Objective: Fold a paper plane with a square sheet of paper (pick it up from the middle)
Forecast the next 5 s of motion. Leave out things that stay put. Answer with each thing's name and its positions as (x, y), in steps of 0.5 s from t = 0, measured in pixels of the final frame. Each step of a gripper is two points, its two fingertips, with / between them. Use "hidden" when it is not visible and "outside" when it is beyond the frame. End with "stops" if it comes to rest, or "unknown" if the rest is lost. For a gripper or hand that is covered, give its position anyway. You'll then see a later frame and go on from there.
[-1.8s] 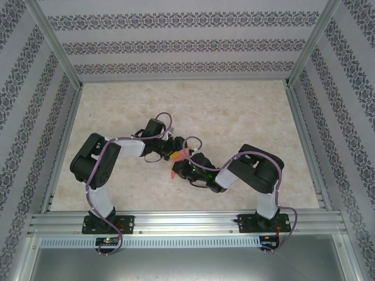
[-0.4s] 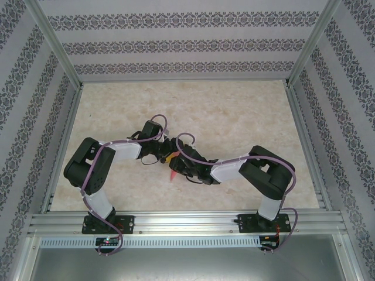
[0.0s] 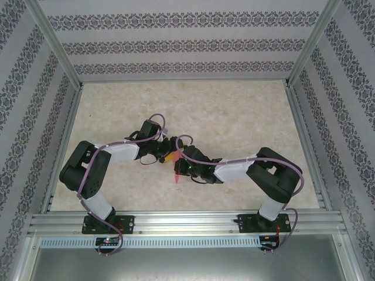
pink folded paper plane: (178, 162) (179, 163) (180, 162) (181, 162) (183, 162) stops
robot's left gripper: (174, 156)/(183, 148) (171, 158)/(181, 149) (172, 156)/(182, 147) (171, 154)/(181, 145) (174, 154)/(183, 146) (181, 158)/(191, 151) (185, 157)/(194, 150) stops
robot's right gripper: (175, 167)/(176, 167) (178, 171)/(178, 171) (178, 174)/(178, 174) (179, 172)/(182, 173) (184, 171)/(184, 171) (184, 170)/(184, 170) (184, 170)/(186, 170) (184, 173)/(187, 173) (187, 173)/(187, 173) (183, 176)/(183, 176) (182, 176)/(184, 177)

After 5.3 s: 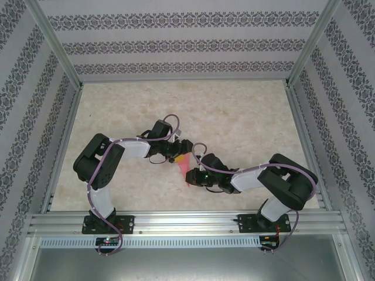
robot's right gripper: (185, 179)/(186, 179) (186, 181)/(187, 181) (187, 182)/(187, 182) (190, 172)/(192, 173) (182, 171)/(183, 171) (182, 175)/(182, 175) (182, 181)/(182, 181) (185, 186)/(185, 187) (183, 178)/(184, 178) (180, 183)/(180, 183) (181, 192)/(181, 192)

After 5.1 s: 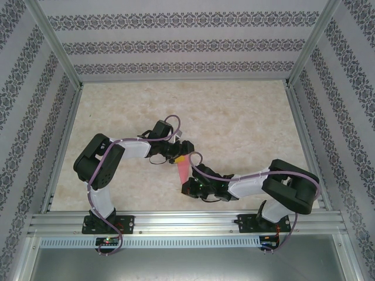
robot's left gripper: (184, 159)/(194, 153) (184, 159)/(194, 153) (184, 159)/(194, 153) (184, 158)/(194, 152) (183, 158)/(193, 152) (183, 158)/(193, 151) (179, 153)/(189, 146) (177, 149)/(187, 142) (170, 137)/(179, 130) (173, 146)/(179, 143) (177, 158)/(182, 155)
robot's right gripper: (182, 192)/(182, 192) (180, 174)/(181, 174) (179, 169)/(179, 169) (181, 179)/(181, 179) (182, 181)/(182, 181) (179, 179)/(179, 179) (183, 182)/(183, 182) (181, 182)/(181, 182) stops

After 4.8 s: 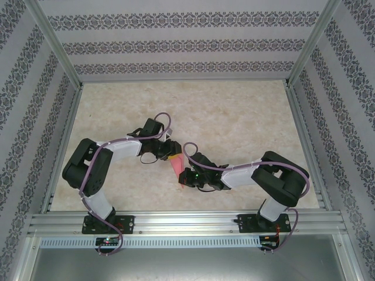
robot's left gripper: (177, 156)/(182, 153) (177, 158)/(182, 155) (176, 156)/(180, 153) (176, 155)/(181, 152) (177, 155)/(181, 152) (177, 155)/(181, 152) (177, 154)/(182, 151) (175, 154)/(181, 150) (169, 152)/(175, 149) (162, 144)/(170, 139) (160, 154)/(175, 153)
robot's right gripper: (180, 181)/(180, 181) (179, 181)/(180, 182) (182, 180)/(182, 181) (175, 169)/(175, 169) (182, 183)/(182, 183) (184, 182)/(185, 183) (178, 175)/(179, 175) (178, 175)/(178, 175) (178, 177)/(178, 177) (174, 176)/(176, 177) (195, 157)/(202, 160)

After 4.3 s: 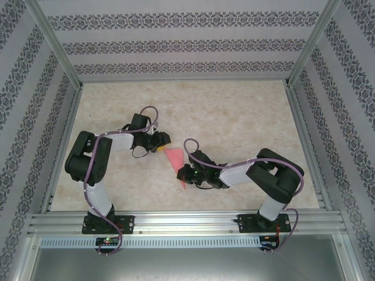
robot's left gripper: (165, 147)/(170, 142) (155, 145)/(167, 141) (164, 156)/(180, 156) (164, 159)/(178, 159) (163, 162)/(171, 162) (163, 164)/(168, 164) (163, 164)/(167, 164) (162, 164)/(167, 164) (163, 164)/(166, 164) (162, 164)/(165, 164) (159, 153)/(166, 153)
robot's right gripper: (177, 177)/(177, 177) (183, 157)/(188, 159) (198, 161)/(205, 164) (197, 165)/(204, 168) (186, 166)/(193, 168) (178, 168)/(185, 170) (174, 171)/(179, 172) (172, 172)/(180, 173) (172, 170)/(180, 171) (175, 172)/(177, 173) (183, 158)/(184, 158)

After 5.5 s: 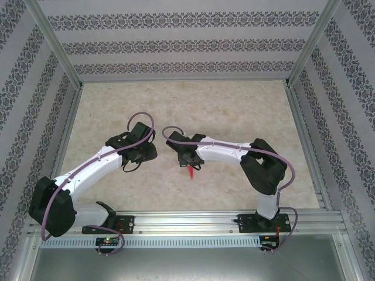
pink folded paper plane: (189, 156) (188, 156) (188, 156) (187, 153) (187, 150) stops
robot's left gripper: (146, 156)/(152, 154) (146, 156)/(152, 153) (147, 156)/(154, 154) (148, 157)/(155, 155) (144, 150)/(151, 148) (142, 149)/(149, 146) (134, 145)/(146, 141) (109, 143)/(132, 136) (93, 143)/(115, 136) (96, 139)/(118, 133) (102, 132)/(123, 129)
robot's right gripper: (189, 161)/(191, 161) (186, 164)/(192, 163) (185, 164)/(193, 164) (183, 162)/(192, 162) (181, 157)/(192, 157) (180, 146)/(194, 146) (212, 122)/(237, 125) (257, 137)/(279, 144) (245, 129)/(266, 130) (250, 123)/(270, 125) (250, 123)/(270, 125)

